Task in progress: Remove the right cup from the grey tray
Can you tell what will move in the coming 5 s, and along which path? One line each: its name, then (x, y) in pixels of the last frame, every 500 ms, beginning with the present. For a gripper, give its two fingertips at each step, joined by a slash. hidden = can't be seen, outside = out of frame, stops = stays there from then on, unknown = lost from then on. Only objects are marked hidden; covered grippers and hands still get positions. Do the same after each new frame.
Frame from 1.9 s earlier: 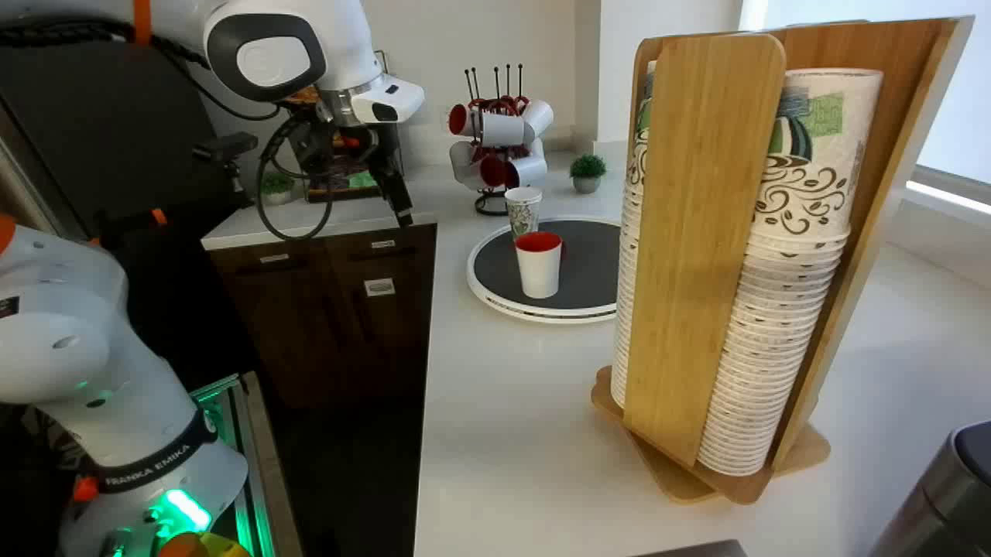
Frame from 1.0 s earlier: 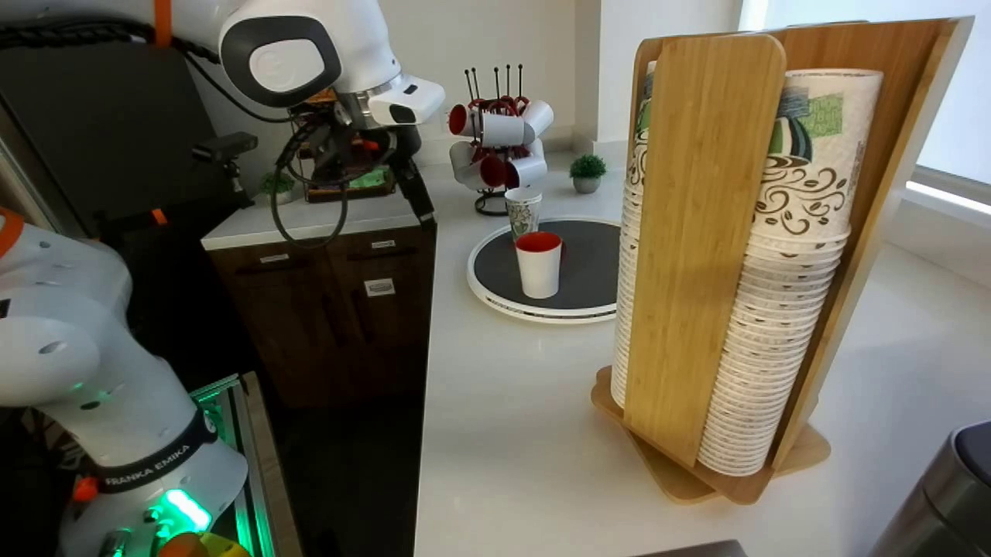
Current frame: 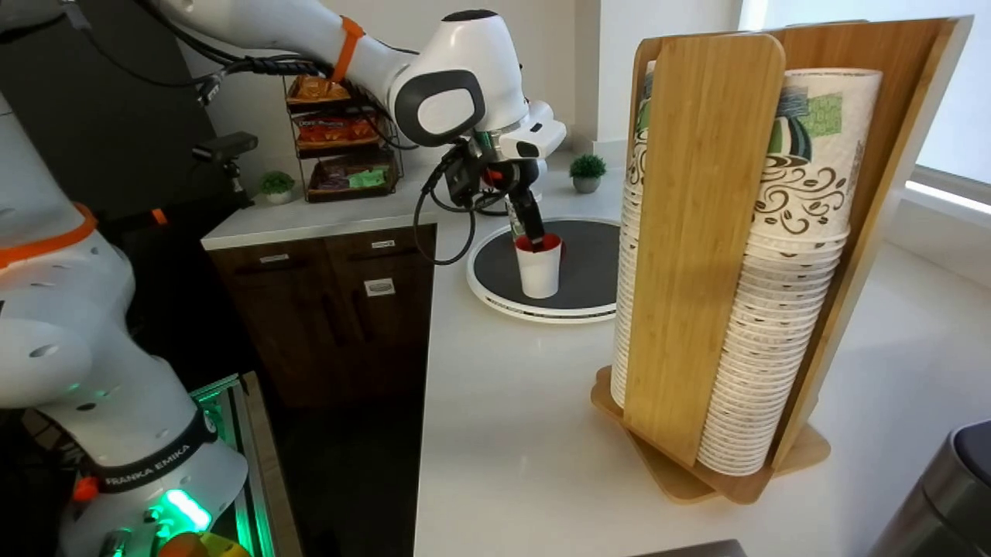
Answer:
white mug with red interior: (539, 265) (539, 265) (539, 265) (540, 262) (543, 247) (561, 228) (599, 207) (608, 203) (626, 203) (638, 203) hidden
gripper: (540, 250)/(526, 224) (541, 257)/(529, 230) (547, 273)/(539, 248) (546, 268)/(544, 261) (546, 258)/(545, 255) (562, 238)/(562, 234) (610, 208)/(609, 204) (612, 210)/(611, 207) (617, 204)/(616, 201) (664, 202)/(662, 199) (684, 215)/(682, 212)

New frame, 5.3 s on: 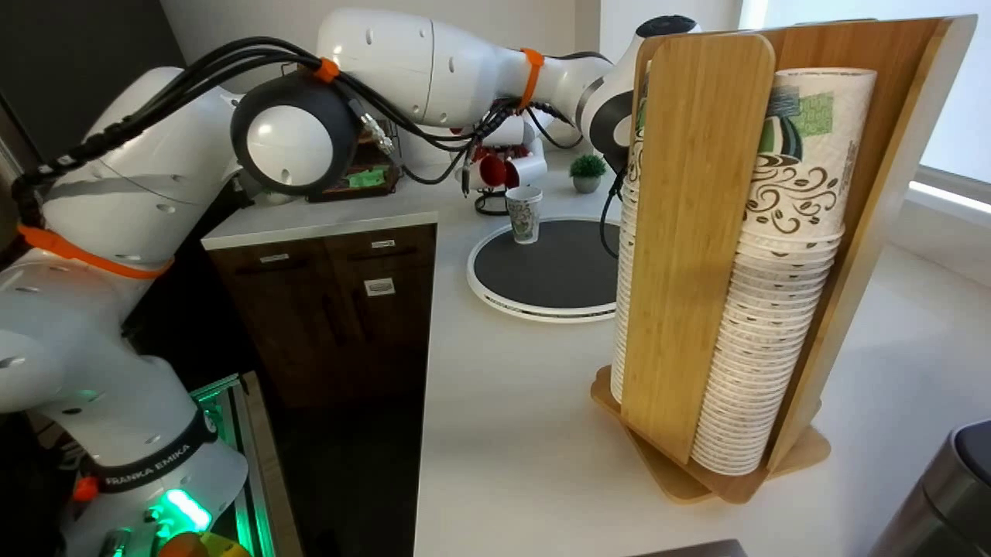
gripper: (689, 225)/(686, 222) (697, 238)/(695, 235) (705, 245)/(703, 242) (707, 253)/(705, 250) (700, 262)/(699, 258) (700, 265)/(698, 262) (699, 269)/(698, 266) (697, 274)/(696, 270) (700, 269)/(694, 247) (685, 211)/(669, 185) (623, 161)/(600, 142)

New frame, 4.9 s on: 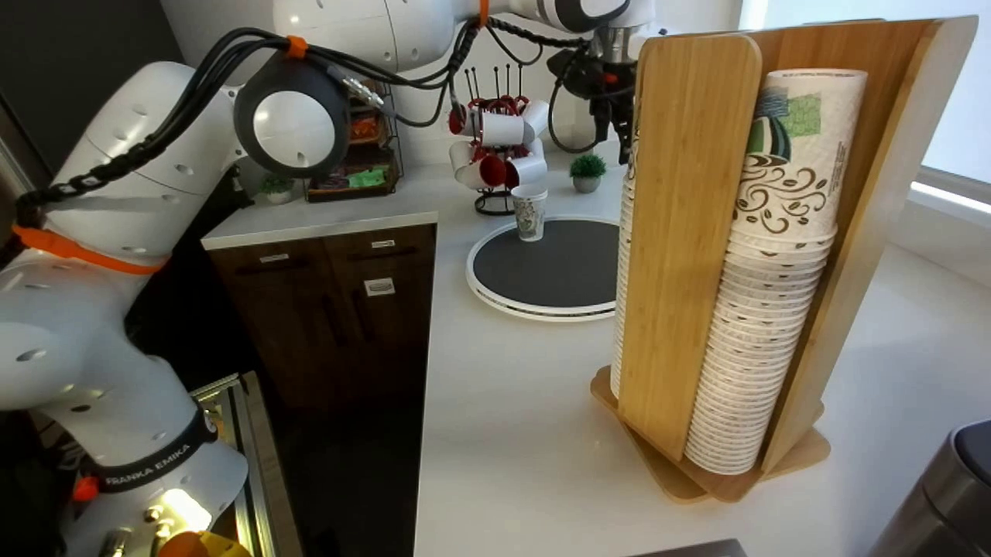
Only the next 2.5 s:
gripper: (628, 165)/(605, 145) (614, 147)/(589, 137) (591, 140)/(577, 129) (597, 147)/(590, 135) (572, 173)/(576, 151) unknown

